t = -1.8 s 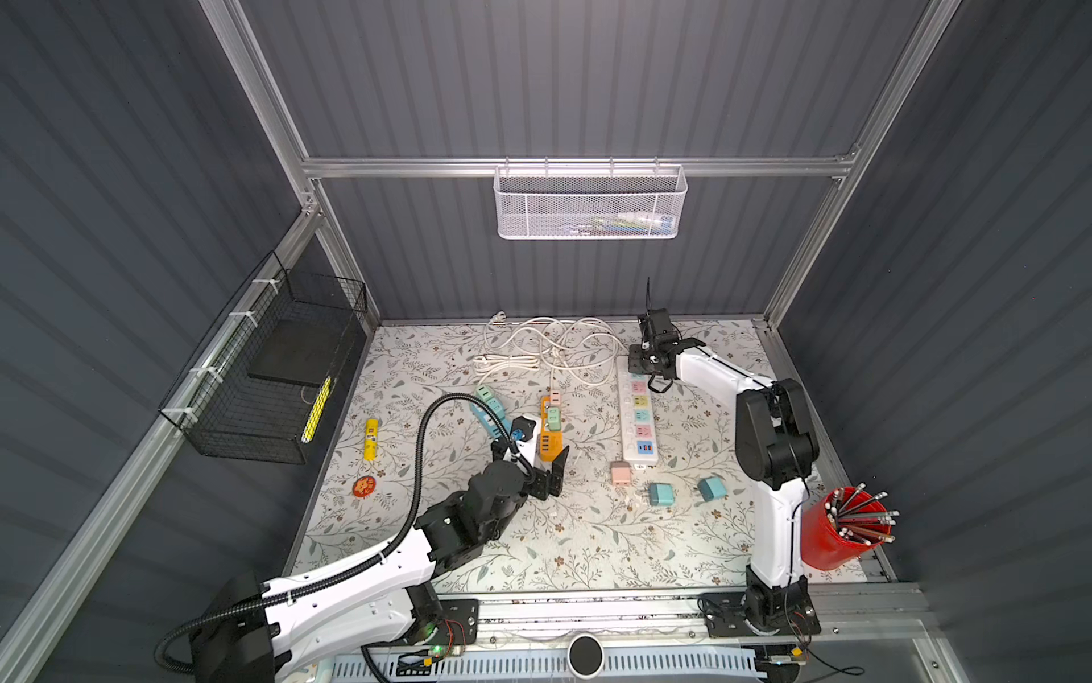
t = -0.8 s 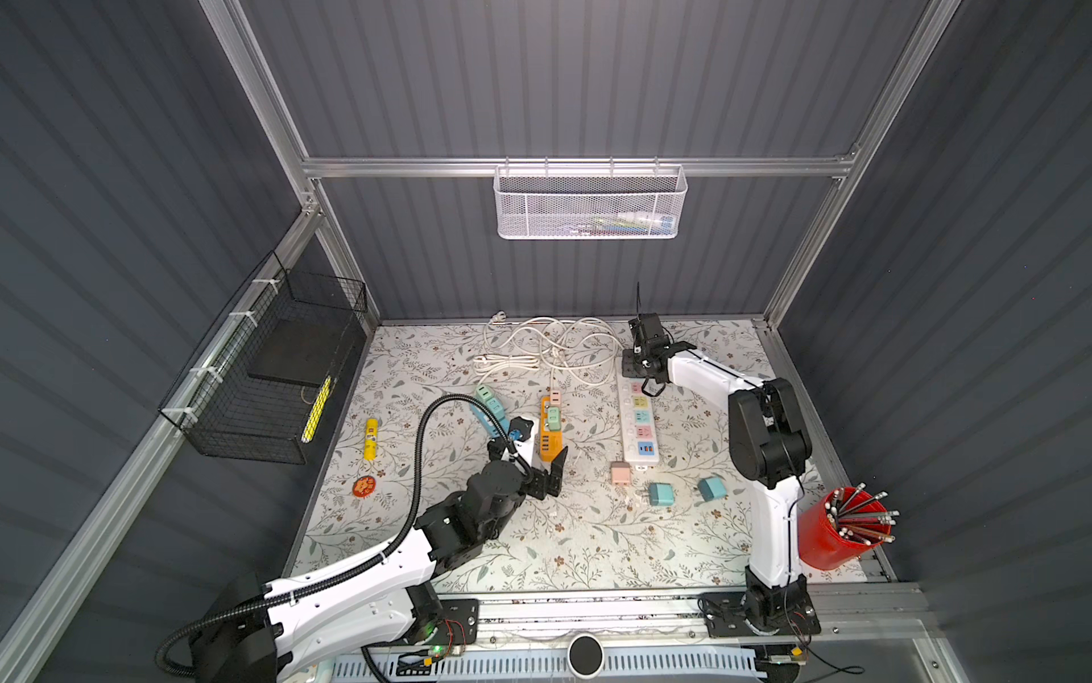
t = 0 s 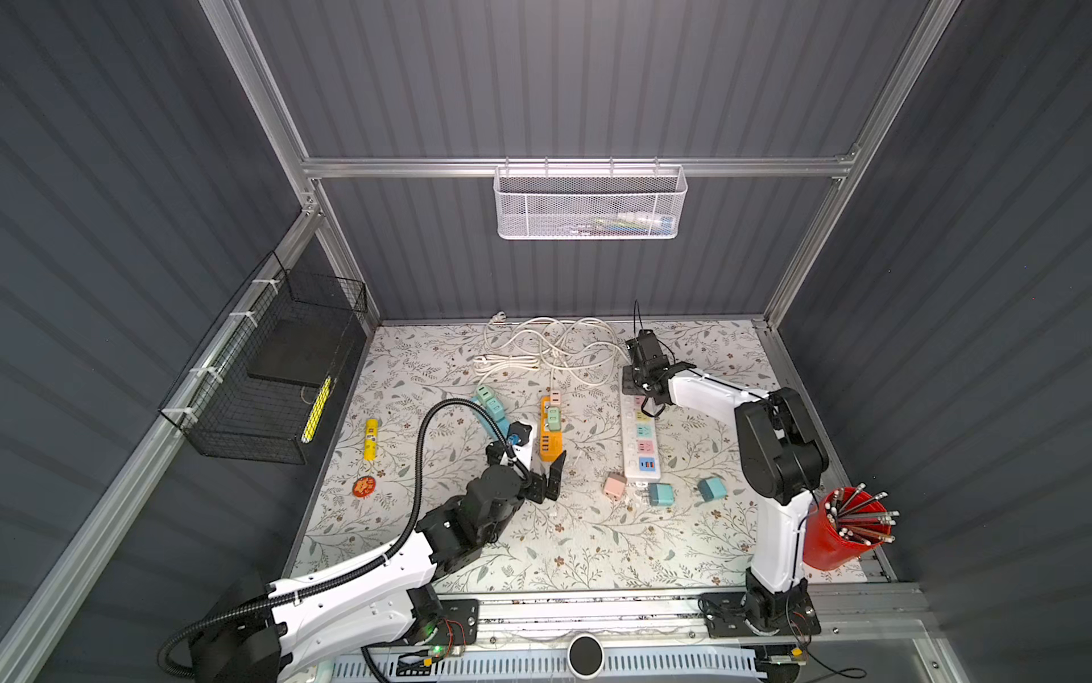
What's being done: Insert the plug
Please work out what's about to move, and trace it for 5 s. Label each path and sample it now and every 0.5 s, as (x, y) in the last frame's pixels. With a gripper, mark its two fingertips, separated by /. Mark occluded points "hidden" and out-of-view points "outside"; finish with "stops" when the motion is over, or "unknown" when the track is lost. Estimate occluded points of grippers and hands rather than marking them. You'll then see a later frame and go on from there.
robot's left gripper: (520, 436)/(563, 452) (518, 435)/(563, 451) (528, 426)/(573, 442) (539, 423)/(583, 440) (585, 446)/(622, 468) (594, 478)/(625, 501) (594, 479)/(618, 492) (601, 477)/(618, 489) (553, 502)/(571, 510) (552, 512)/(585, 520) (572, 527)/(605, 536)
robot's right gripper: (634, 377)/(643, 377) (630, 375)/(653, 376) (644, 359)/(667, 361) (644, 369)/(666, 372) (668, 371)/(695, 378) (673, 400)/(701, 407) stops

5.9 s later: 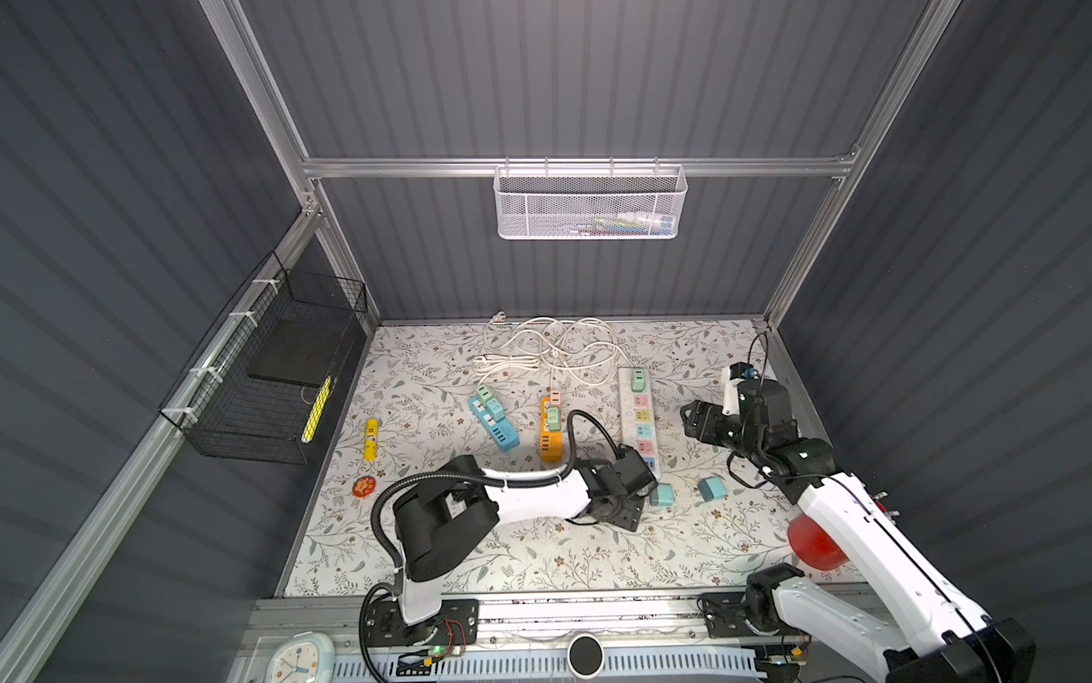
robot's left gripper: (602, 502)/(634, 513) (579, 477)/(614, 493) (561, 486)/(587, 502) (567, 486)/(585, 497) (584, 463)/(599, 474) (599, 441)/(614, 455) (598, 439)/(613, 453) (598, 440)/(612, 454) (576, 425)/(606, 449) (553, 431)/(586, 451) (531, 443)/(570, 457)
robot's right gripper: (683, 409)/(714, 416) (678, 415)/(708, 421) (667, 420)/(685, 424) (666, 421)/(682, 424) (655, 428)/(667, 431) (611, 433)/(621, 433) (600, 436)/(608, 436) (600, 437)/(607, 436) (613, 424)/(621, 423) (651, 384)/(661, 385) (645, 385)/(655, 386)

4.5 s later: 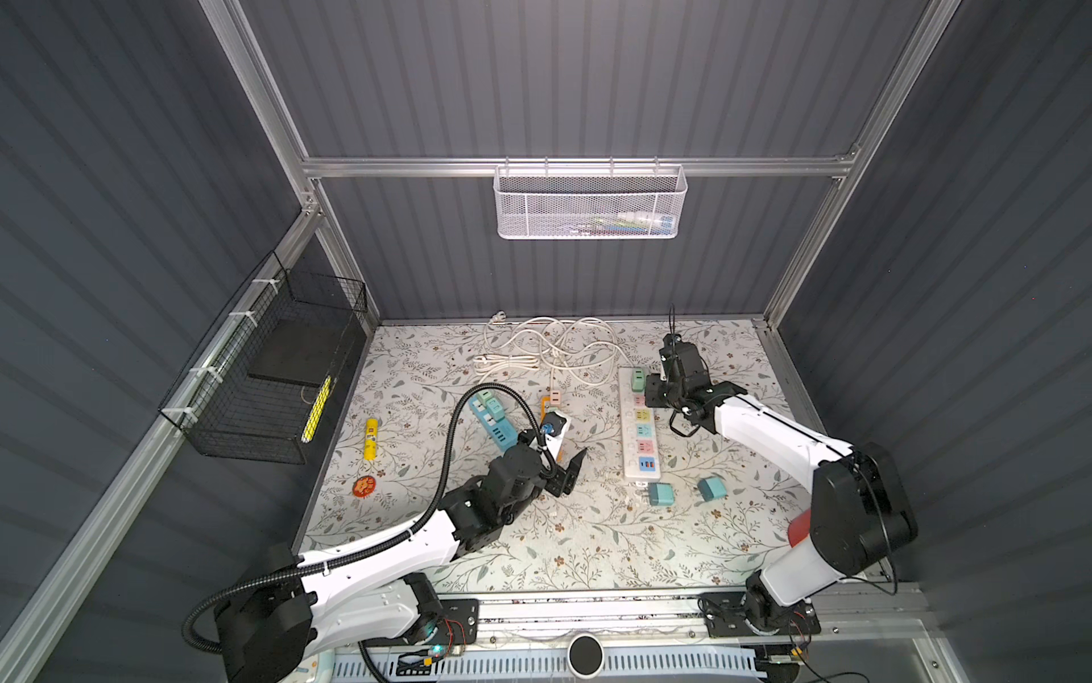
robot's left gripper: (553, 430)/(585, 451) (528, 444)/(569, 457) (516, 448)/(560, 457) stops

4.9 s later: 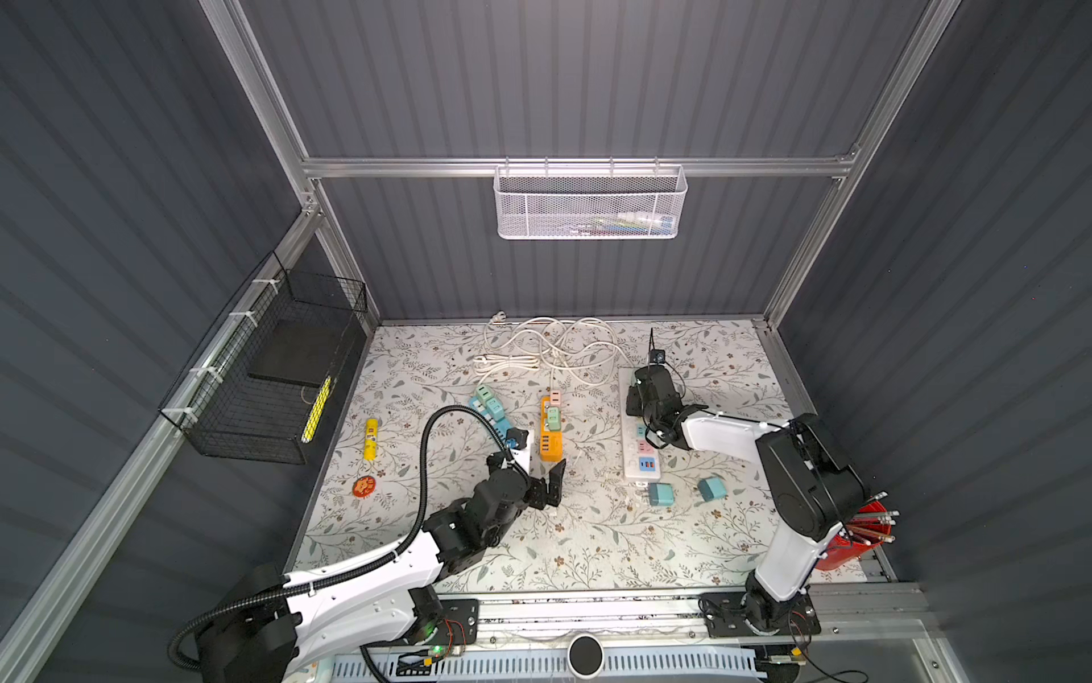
robot's left gripper: (521, 450)/(564, 462) (519, 453)/(562, 465) (505, 450)/(549, 460) (505, 453)/(550, 464) (507, 454)/(551, 464) (507, 453)/(551, 463) (510, 453)/(554, 464) (510, 452)/(554, 462) (523, 420)/(570, 426) (535, 447)/(577, 450) (536, 451)/(578, 453)
robot's right gripper: (636, 389)/(646, 390) (636, 391)/(645, 392) (628, 387)/(655, 387) (639, 372)/(664, 373) (639, 390)/(662, 392) (641, 384)/(665, 386) (640, 387)/(664, 389) (652, 385)/(679, 389) (651, 484)/(679, 486) (650, 494)/(677, 496) (649, 494)/(671, 494)

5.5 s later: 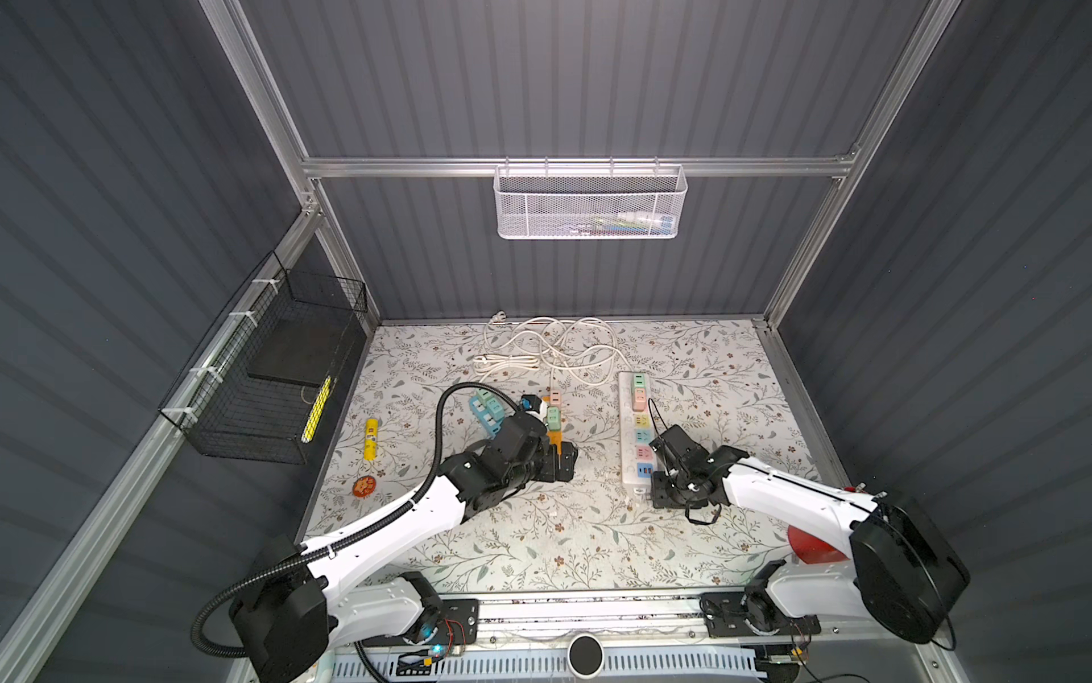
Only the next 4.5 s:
teal plug: hidden hidden (568, 502) (573, 502) hidden hidden hidden hidden hidden (595, 468)
robot's left gripper: (534, 449)/(576, 453) (508, 445)/(552, 444) (473, 457)/(519, 450) (530, 483)/(562, 497) (559, 495)/(584, 511) (559, 501)/(582, 515) (560, 502)/(578, 514) (569, 476)/(585, 487) (587, 459)/(601, 474) (591, 462)/(605, 478)
robot's right gripper: (651, 493)/(670, 493) (606, 494)/(626, 488) (564, 501)/(586, 490) (614, 469)/(638, 464) (631, 461)/(656, 459) (635, 458)/(660, 457) (634, 456)/(660, 455) (637, 451)/(659, 450) (608, 449)/(624, 446) (594, 459)/(606, 455)

